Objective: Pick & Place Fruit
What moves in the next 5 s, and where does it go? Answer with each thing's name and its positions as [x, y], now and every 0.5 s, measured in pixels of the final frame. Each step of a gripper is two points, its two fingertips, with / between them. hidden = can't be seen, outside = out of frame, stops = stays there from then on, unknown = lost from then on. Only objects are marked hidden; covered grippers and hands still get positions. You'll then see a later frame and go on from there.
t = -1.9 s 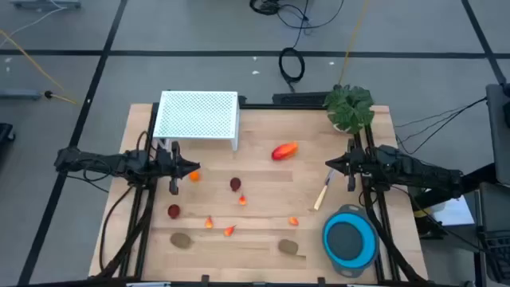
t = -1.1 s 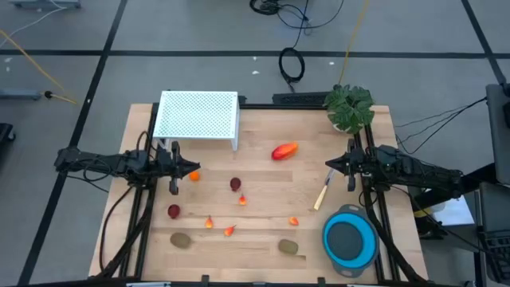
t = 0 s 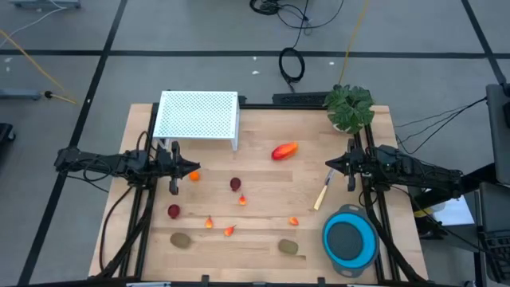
robot's right gripper: [326, 164]/[326, 164] [326, 164]/[326, 164] [326, 163]/[326, 163] [327, 160]/[327, 160] [323, 177]/[323, 177] [316, 193]/[316, 193] [323, 209]/[323, 209] [324, 216]/[324, 216] [326, 213]/[326, 213] [328, 211]/[328, 211] [337, 219]/[329, 211]

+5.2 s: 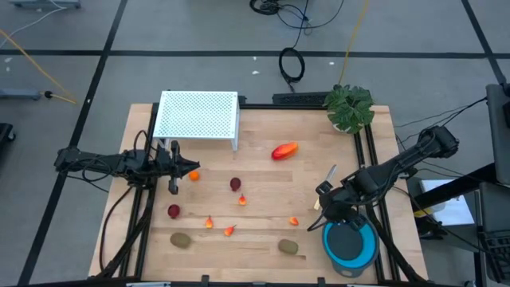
blue and gray colander: [350, 241] [350, 241] [351, 238] [343, 242] [324, 228] [301, 204] [278, 180] [267, 150] [264, 120] [259, 104] [256, 94]
robot's left gripper: [200, 165]/[200, 166] [200, 165]/[200, 166] [200, 165]/[200, 166] [200, 165]/[200, 166] [200, 164]/[200, 165] [200, 164]/[200, 165] [194, 157]/[194, 158] [196, 153]/[196, 154] [205, 144]/[205, 145] [220, 130]/[225, 138] [227, 121]/[236, 128]
robot's right gripper: [337, 220]/[328, 211] [337, 220]/[329, 211] [334, 217]/[332, 215] [334, 220]/[334, 220] [316, 211]/[316, 211] [296, 192]/[296, 192] [290, 171]/[290, 171] [284, 137]/[285, 137] [290, 111]/[291, 111] [285, 98]/[286, 98] [281, 90]/[281, 90]

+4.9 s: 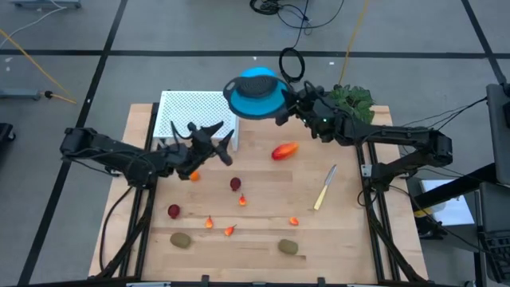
blue and gray colander: [257, 94] [253, 96] [253, 96] [245, 104] [245, 103] [248, 107] [246, 109] [242, 109] [238, 109] [239, 113] [235, 114]
robot's left gripper: [225, 122]/[234, 129] [229, 117]/[238, 122] [227, 112]/[235, 116] [228, 110]/[236, 115] [231, 112]/[232, 113] [232, 113]/[232, 113] [230, 112]/[230, 112] [226, 106]/[226, 106] [222, 110]/[222, 110] [226, 117]/[226, 117] [218, 113]/[218, 113]
robot's right gripper: [282, 90]/[283, 90] [280, 91]/[281, 91] [278, 93]/[279, 93] [272, 100]/[272, 99] [272, 99]/[272, 99] [269, 103]/[273, 100] [268, 109]/[278, 101] [270, 115]/[280, 105] [282, 118]/[288, 111] [281, 143]/[281, 142] [285, 151]/[285, 151]

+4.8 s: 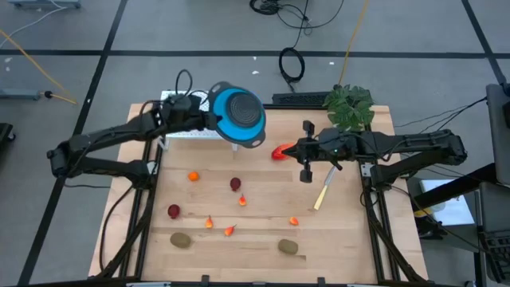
blue and gray colander: [237, 115] [230, 113] [217, 117] [198, 114] [189, 112] [185, 109] [183, 106] [181, 106] stops
robot's left gripper: [222, 116]/[222, 116] [211, 115]/[211, 115] [196, 119]/[196, 119] [177, 119]/[177, 119] [168, 117]/[168, 117] [165, 114]/[165, 114] [163, 114]/[163, 114] [158, 114]/[158, 113] [155, 113]/[159, 113] [153, 116]/[160, 115] [151, 117]/[161, 116]
robot's right gripper: [283, 152]/[283, 152] [295, 154]/[295, 154] [310, 164]/[310, 164] [316, 167]/[316, 167] stops

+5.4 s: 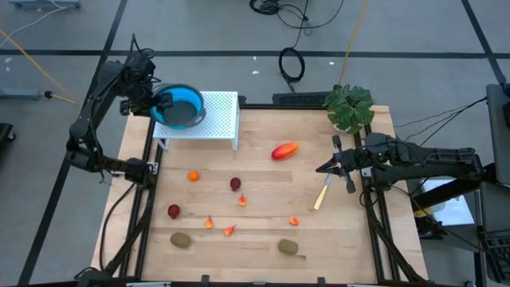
robot's left gripper: [152, 118]/[163, 116] [150, 117]/[161, 116] [147, 116]/[158, 115] [152, 118]/[162, 117] [152, 122]/[162, 122] [158, 112]/[166, 115] [180, 108]/[182, 116] [212, 136]/[210, 147] [222, 151]/[220, 164] [219, 158]/[218, 170] [204, 158]/[202, 171]
robot's right gripper: [316, 171]/[316, 171] [316, 171]/[316, 171] [316, 171]/[316, 171] [316, 171]/[316, 171] [320, 168]/[320, 168] [322, 166]/[322, 166] [322, 164]/[322, 164] [322, 162]/[322, 162] [322, 162]/[322, 162] [320, 162]/[320, 162] [307, 162]/[307, 162]

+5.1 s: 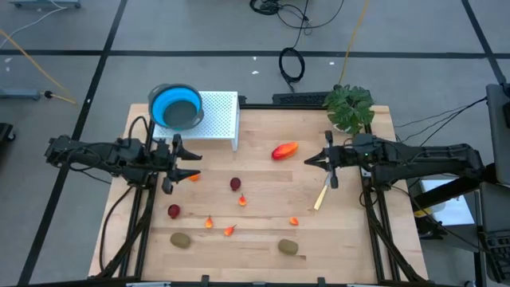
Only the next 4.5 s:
robot's right gripper: [304, 162]/[304, 162] [295, 155]/[295, 155] [287, 152]/[287, 152] [283, 150]/[282, 146] [284, 147]/[284, 135] [286, 150]/[285, 133] [286, 152]/[285, 134] [284, 156]/[282, 139] [286, 160]/[284, 144] [288, 160]/[286, 148]

